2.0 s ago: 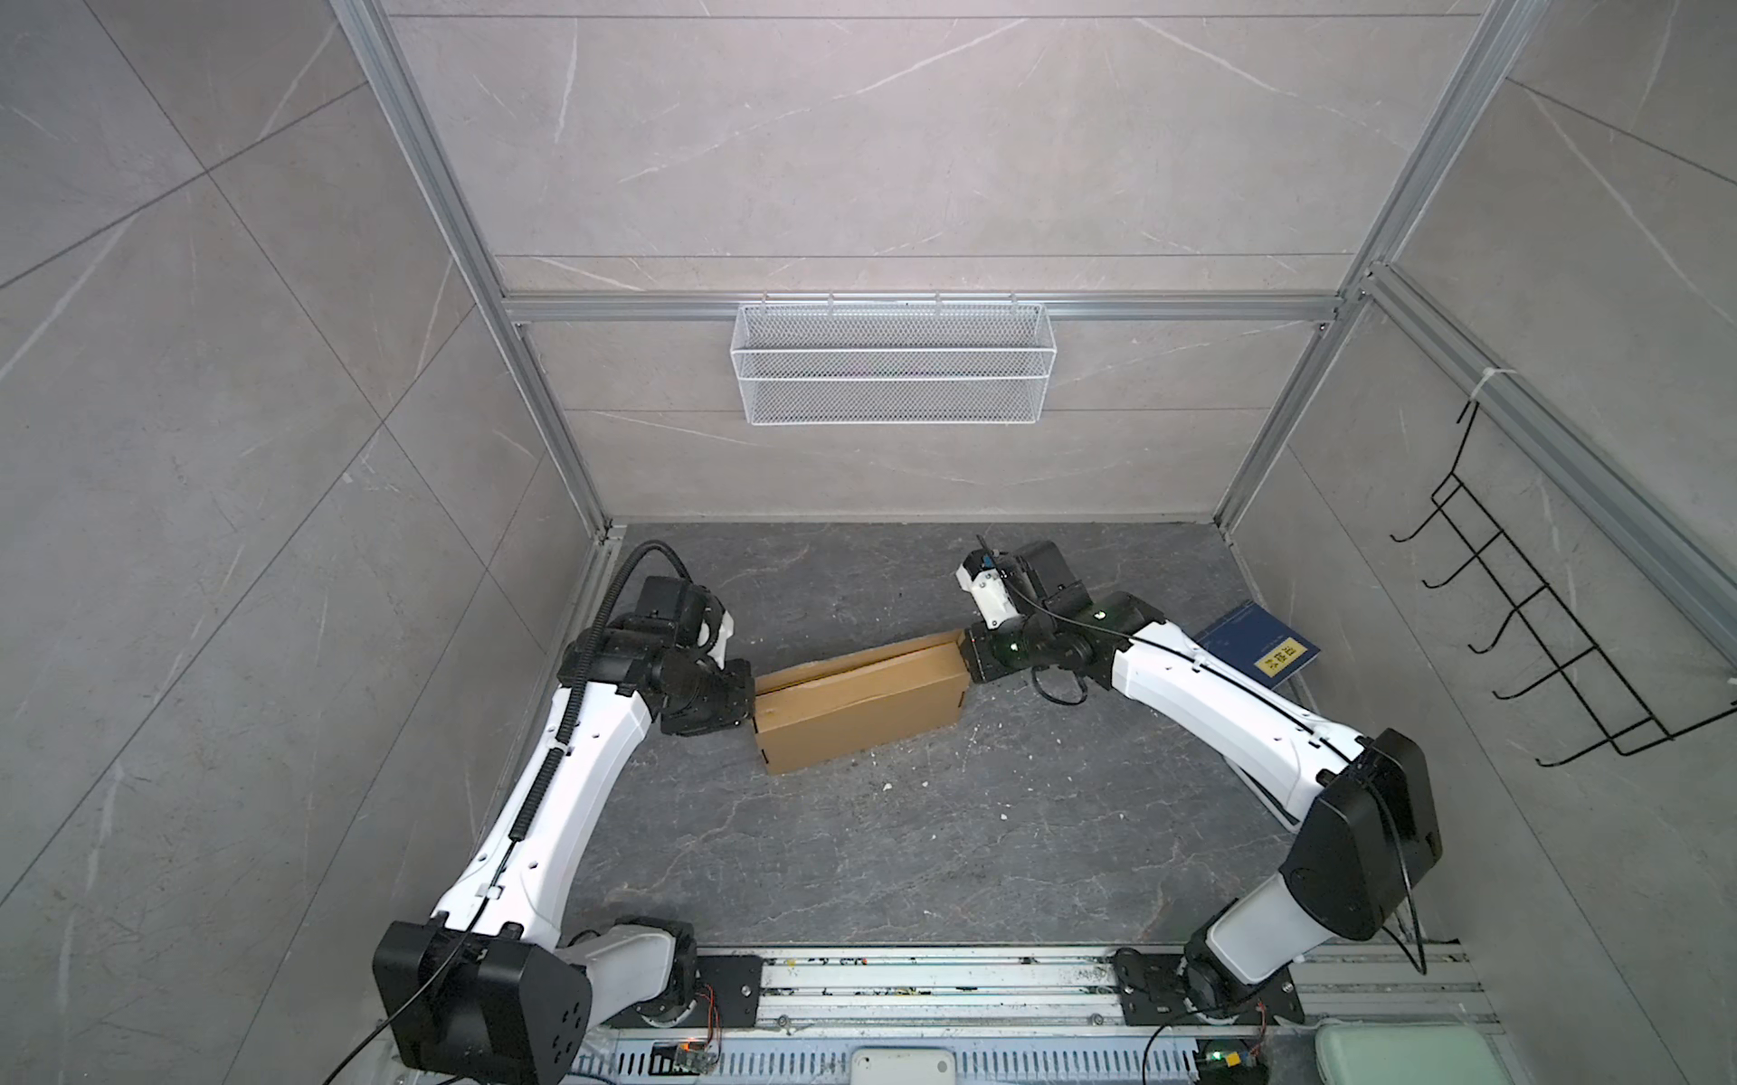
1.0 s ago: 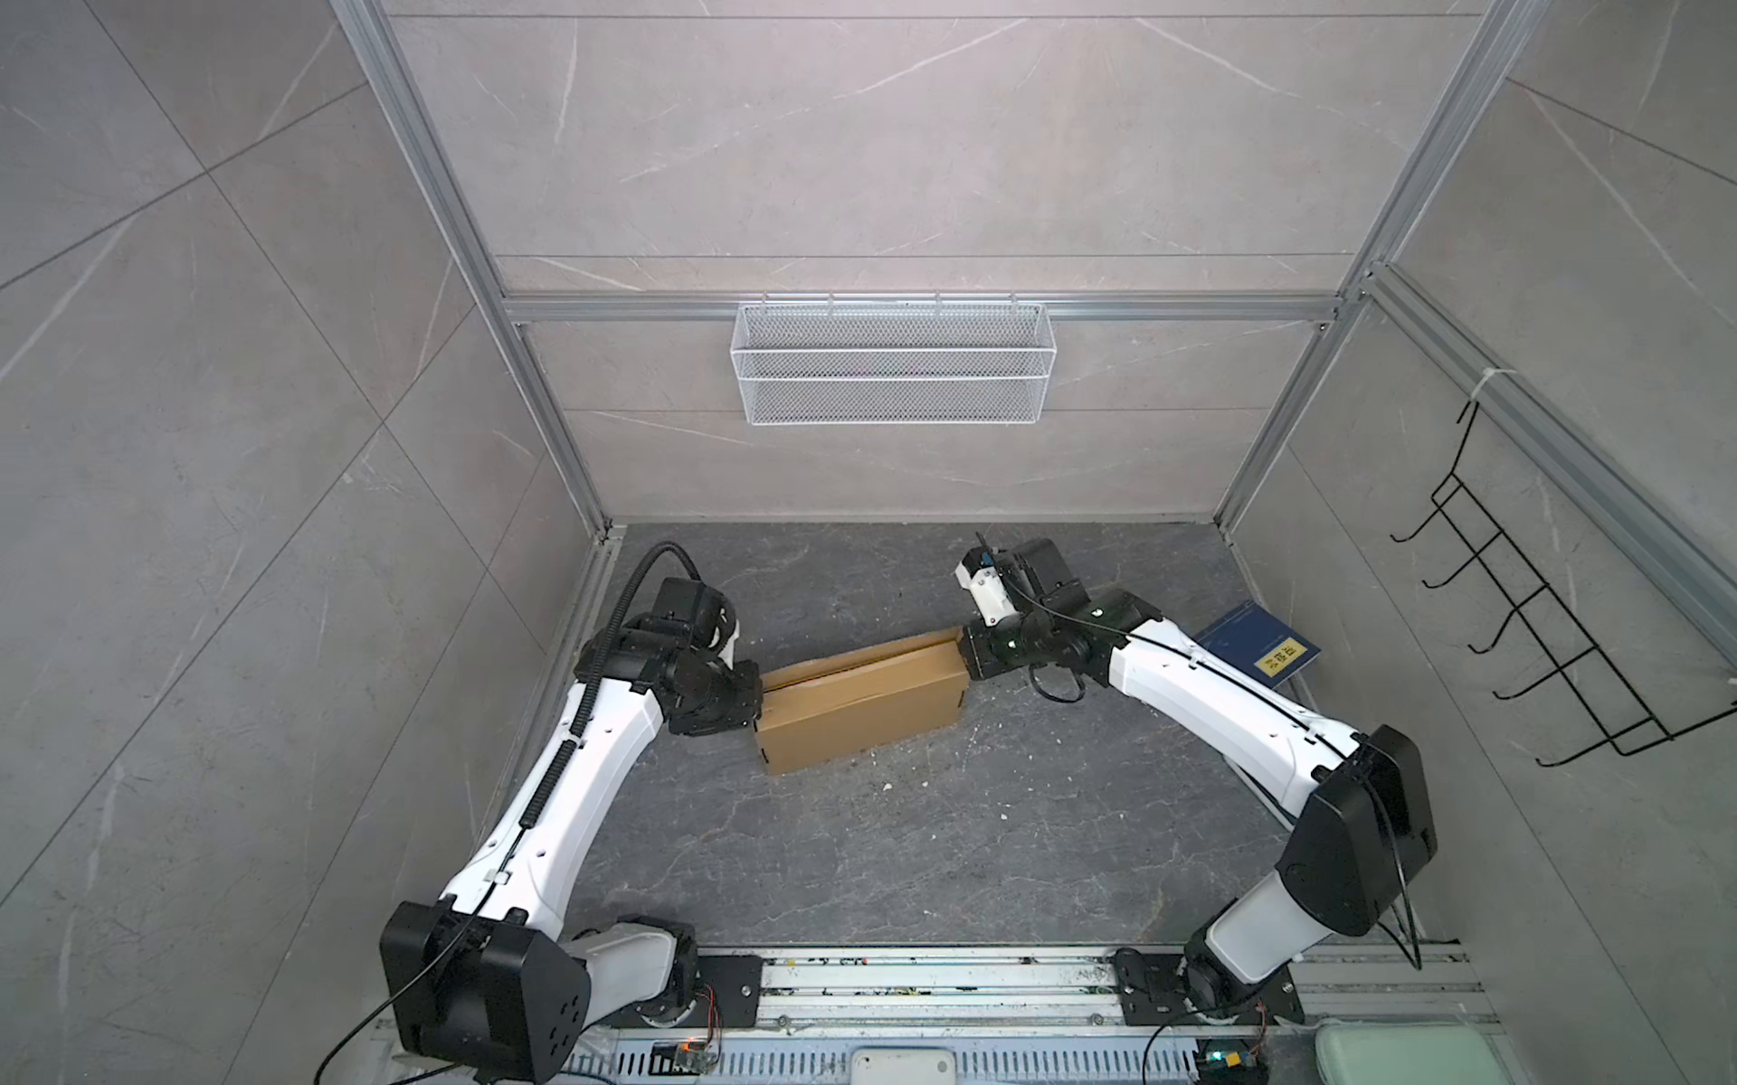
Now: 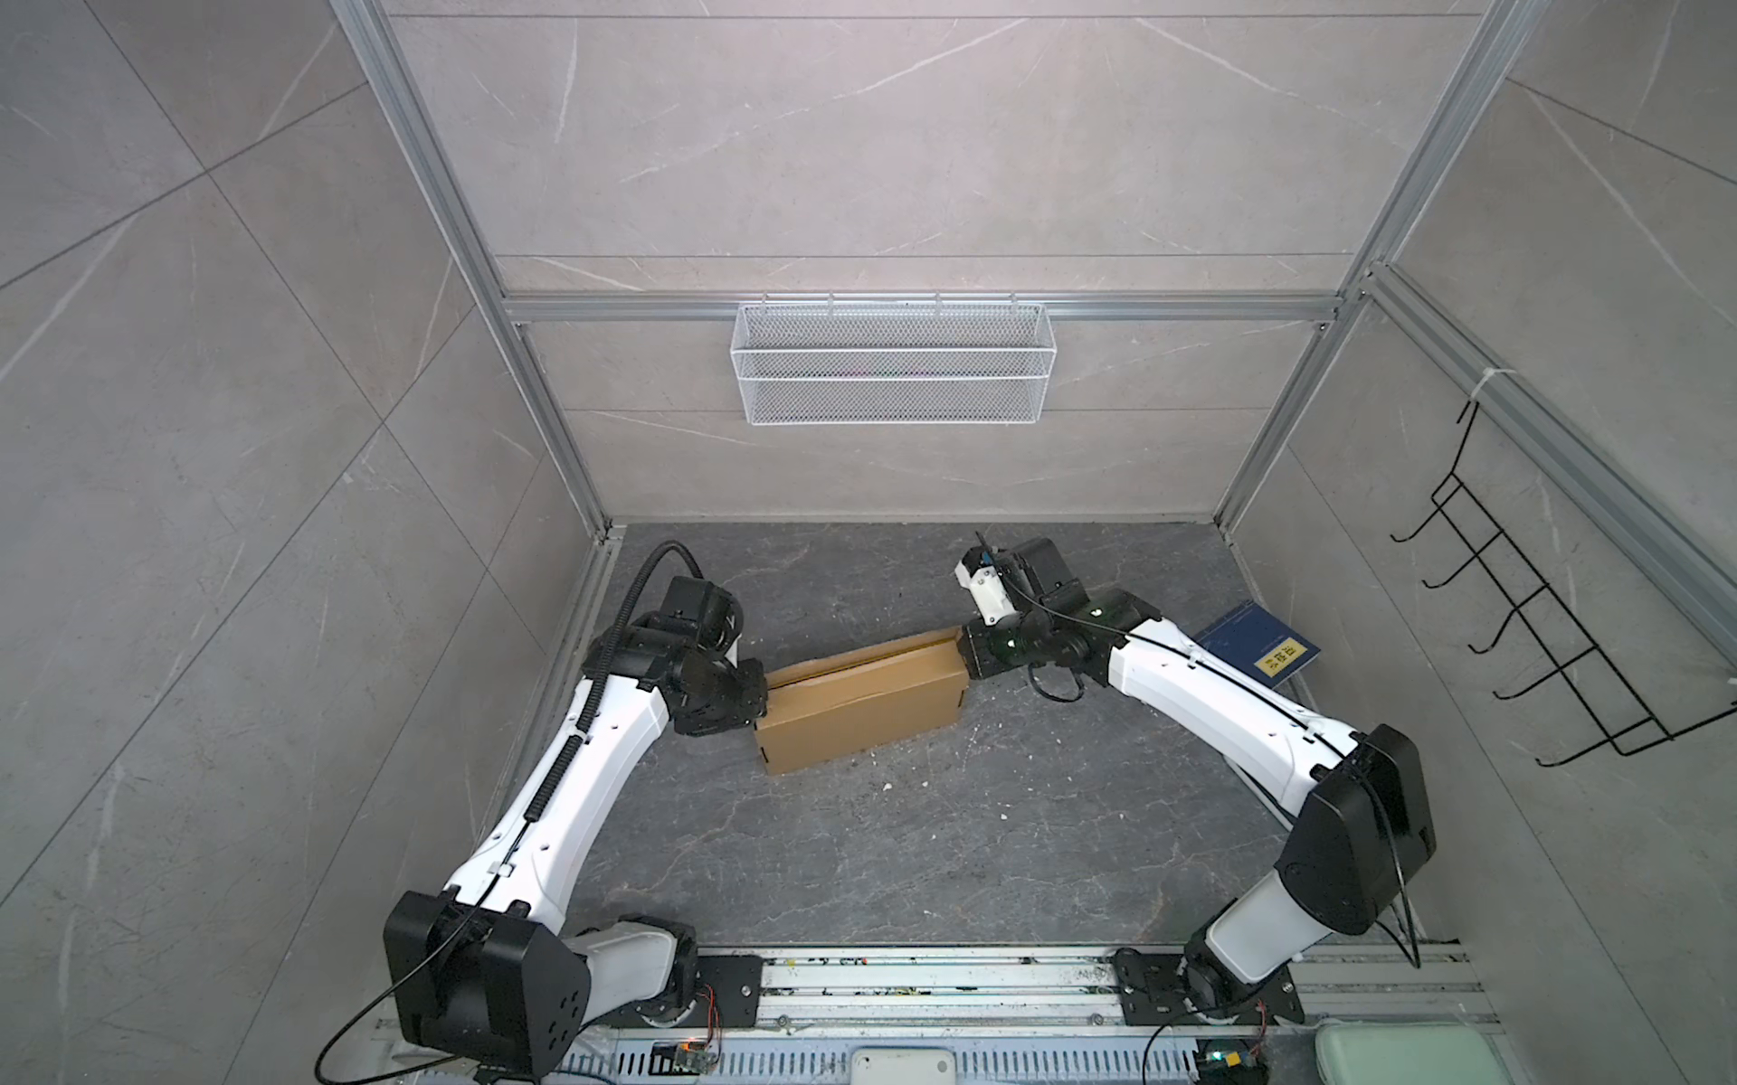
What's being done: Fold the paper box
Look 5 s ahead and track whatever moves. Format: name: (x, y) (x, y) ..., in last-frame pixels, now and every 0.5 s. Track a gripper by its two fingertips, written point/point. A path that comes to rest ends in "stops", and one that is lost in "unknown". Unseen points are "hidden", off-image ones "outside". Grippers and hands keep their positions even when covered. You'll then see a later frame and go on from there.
right gripper: (958, 646)/(964, 659) (958, 645)/(964, 659) (958, 643)/(964, 656) (958, 643)/(964, 656) (958, 643)/(964, 656) (956, 641)/(962, 654) (953, 640)/(959, 654) (948, 640)/(954, 651) (957, 633)/(962, 642) (953, 623)/(959, 631) (906, 674)/(915, 682)

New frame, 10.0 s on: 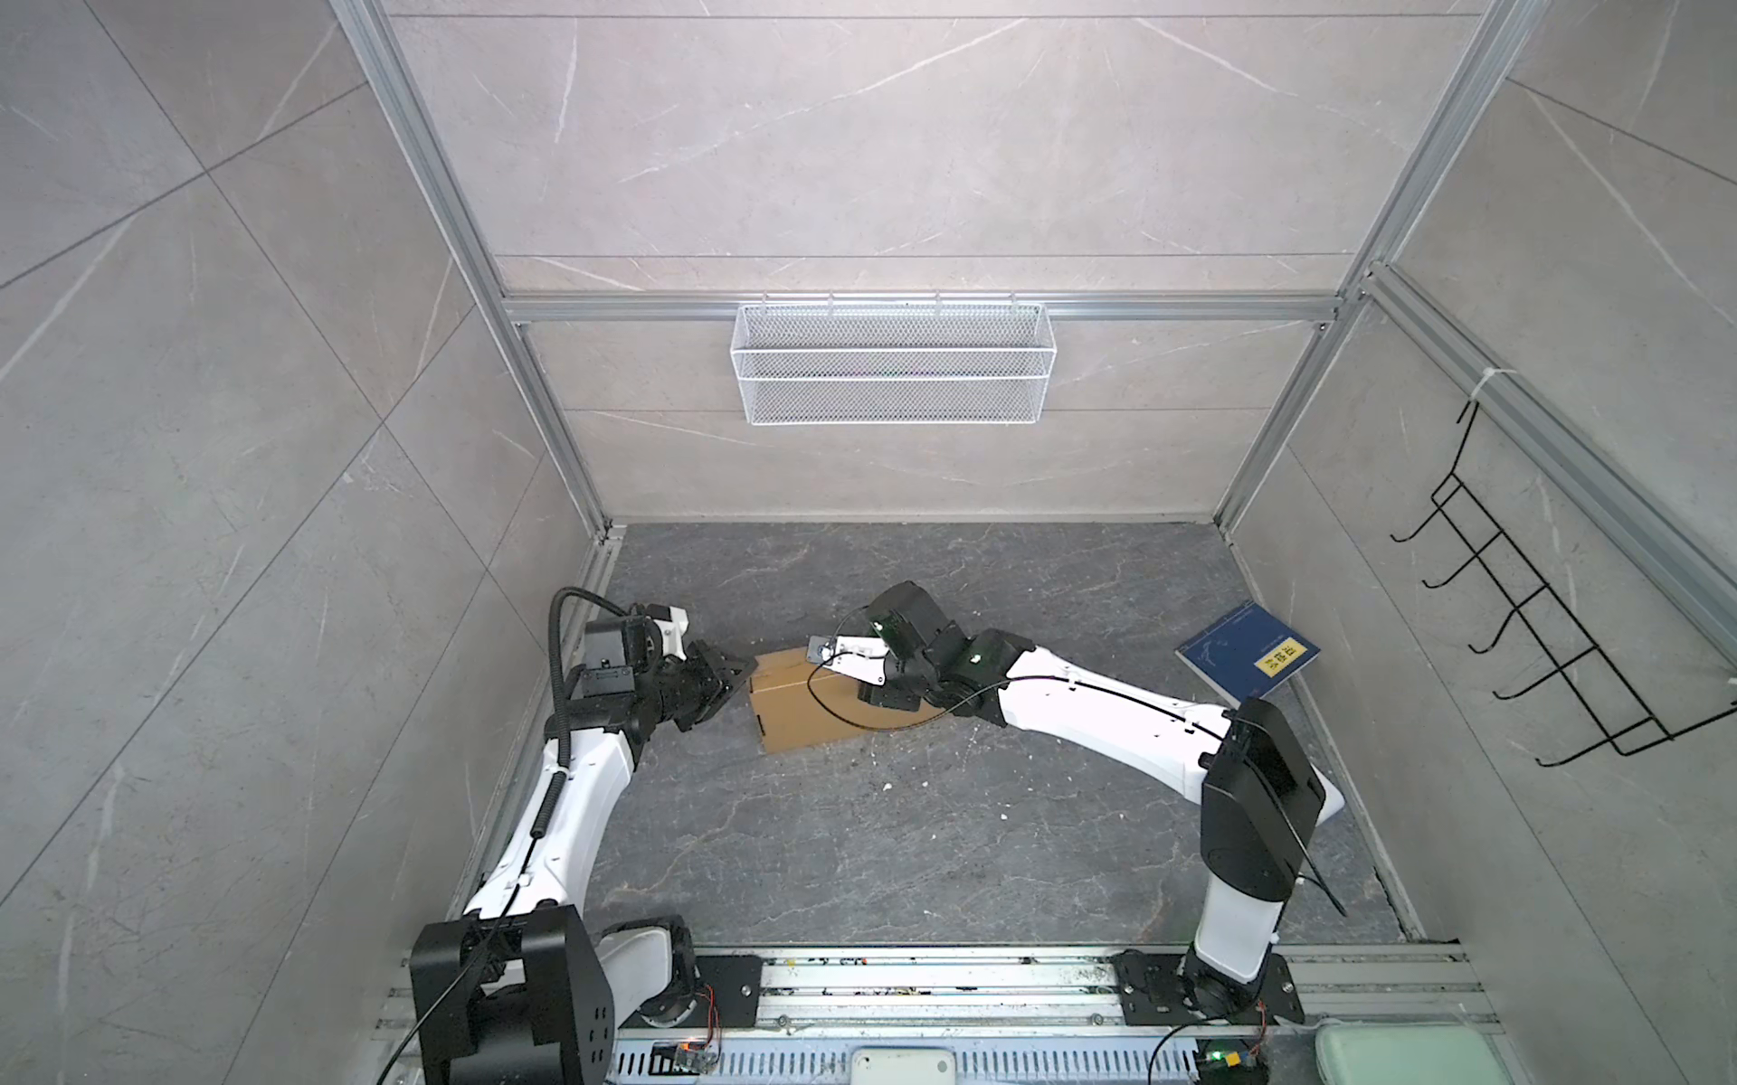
right gripper: (863, 697)/(877, 703) (863, 697)/(877, 703) (863, 697)/(877, 703) (863, 697)/(877, 703) (863, 697)/(877, 703) (863, 697)/(877, 703) (863, 697)/(877, 703) (863, 697)/(877, 703) (863, 696)/(877, 702) (865, 677)/(883, 690) (901, 639)/(920, 659)

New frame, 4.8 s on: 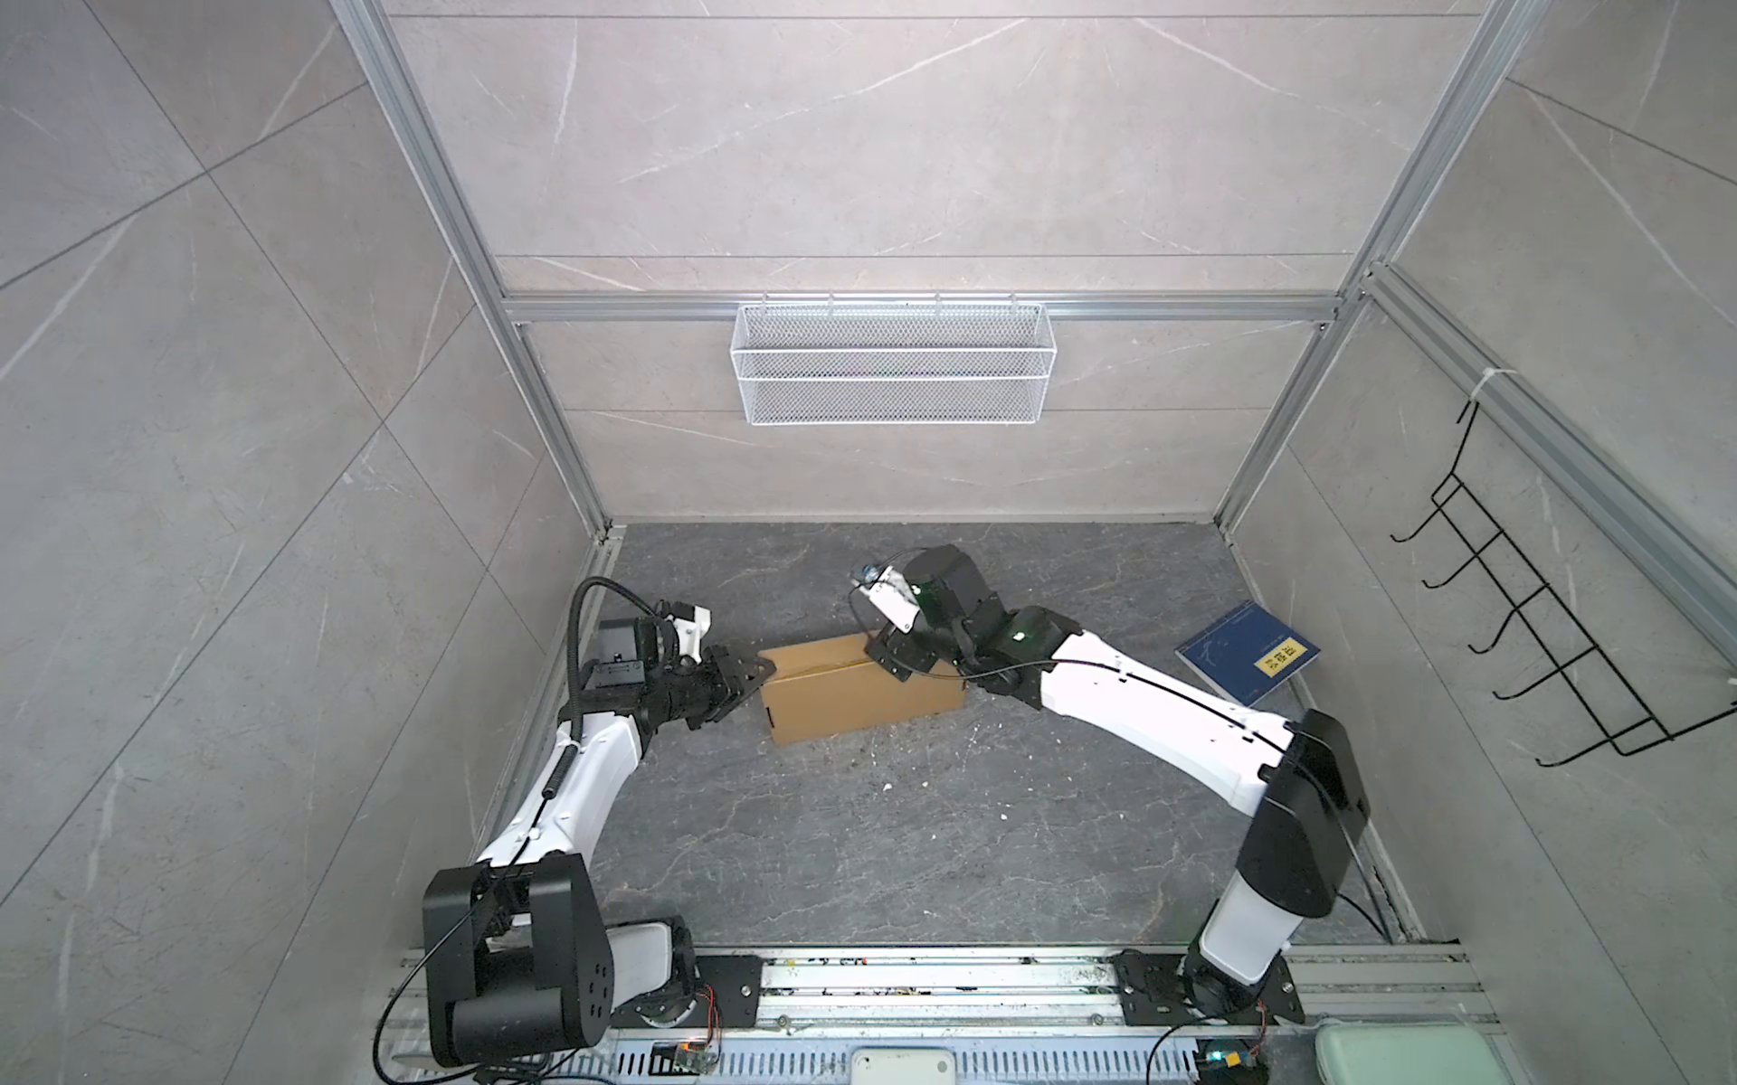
right gripper: (868, 651)/(893, 675) (950, 622)/(961, 635) (976, 614)/(982, 623) (966, 620)/(971, 631) (963, 622)/(968, 633) (961, 623)/(967, 634) (953, 618)/(959, 629) stops

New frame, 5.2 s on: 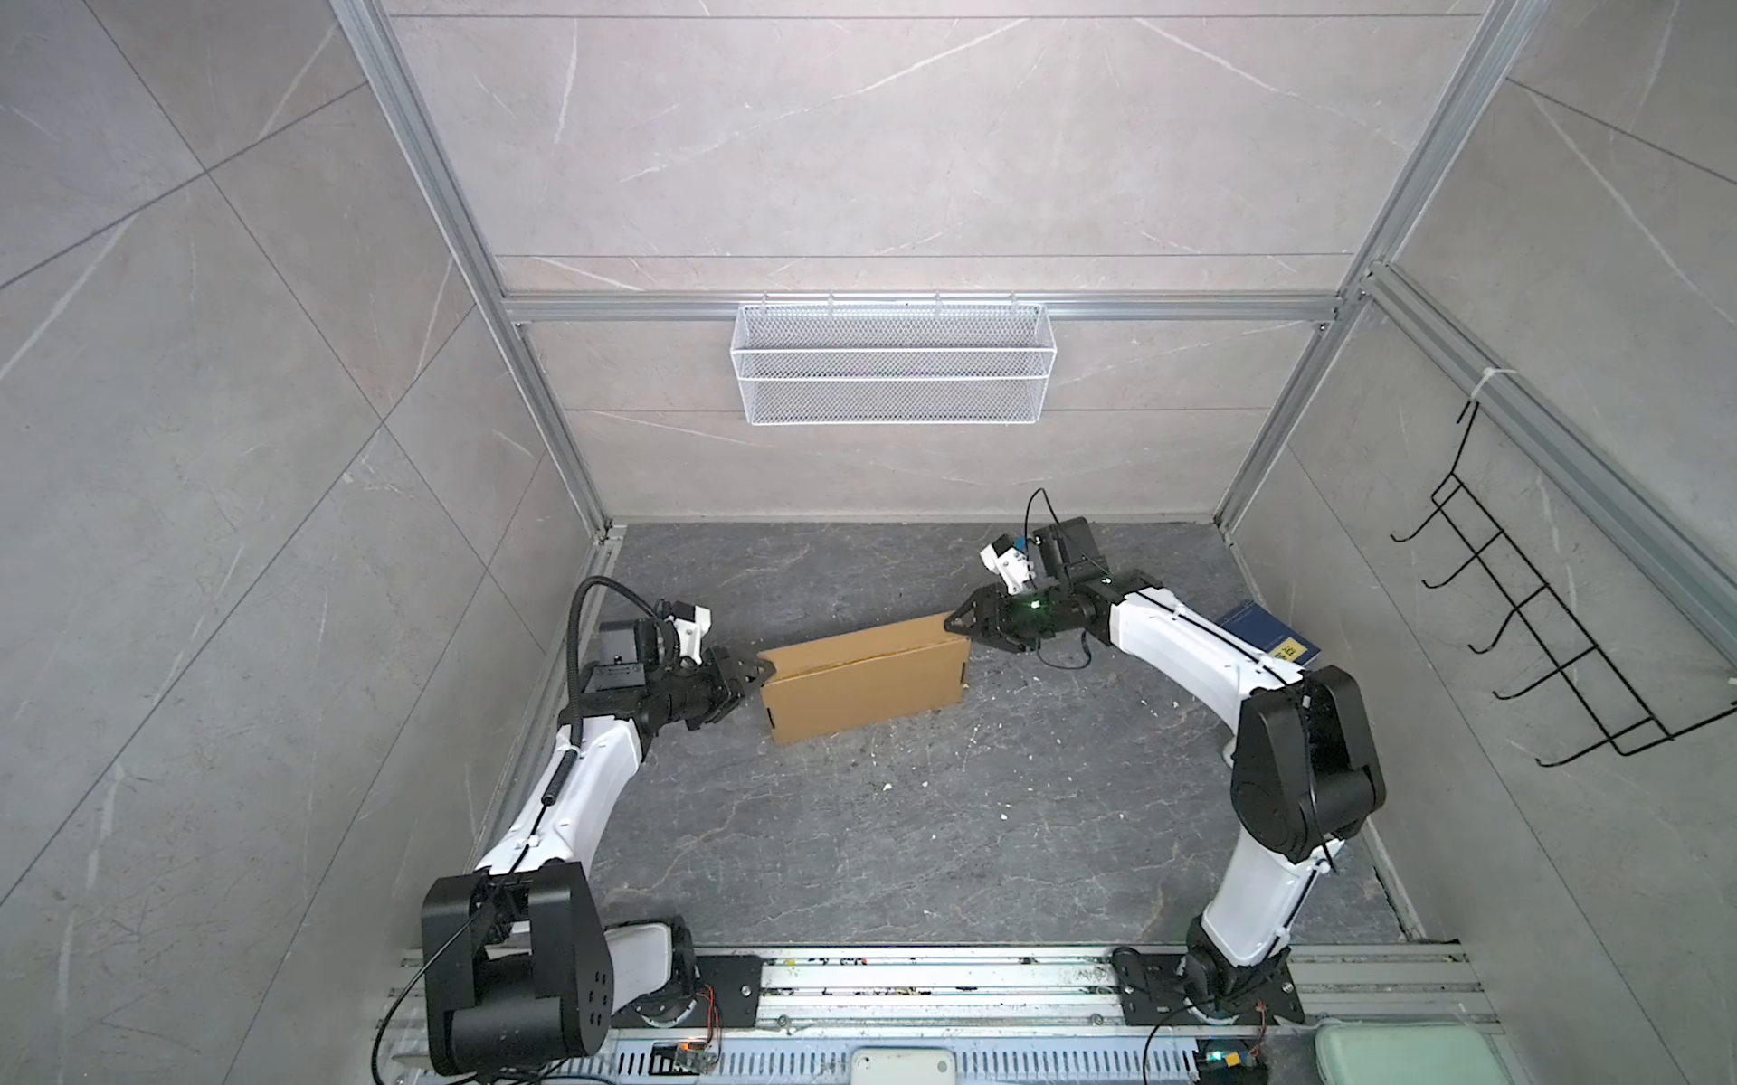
brown cardboard box: (866, 678) (863, 681) (861, 688) (858, 692) (858, 703) (858, 719) (858, 719) (859, 719) (882, 706) (914, 690) (912, 694)
left gripper: (776, 662)/(771, 673) (776, 673)/(771, 684) (774, 684)/(769, 695) (771, 692)/(765, 703) (774, 702)/(769, 712) (776, 711)/(771, 722) (778, 718)/(773, 731) (785, 728)/(779, 748) (820, 703)/(813, 725) (852, 680)/(844, 701) (852, 686)/(844, 708)
right gripper: (942, 624)/(947, 632) (942, 624)/(947, 632) (942, 637)/(947, 646) (939, 640)/(944, 651) (938, 670)/(943, 680) (944, 697)/(950, 705) (945, 698)/(951, 707) (931, 698)/(937, 711) (941, 687)/(949, 702) (968, 681)/(984, 693) (964, 689)/(982, 700)

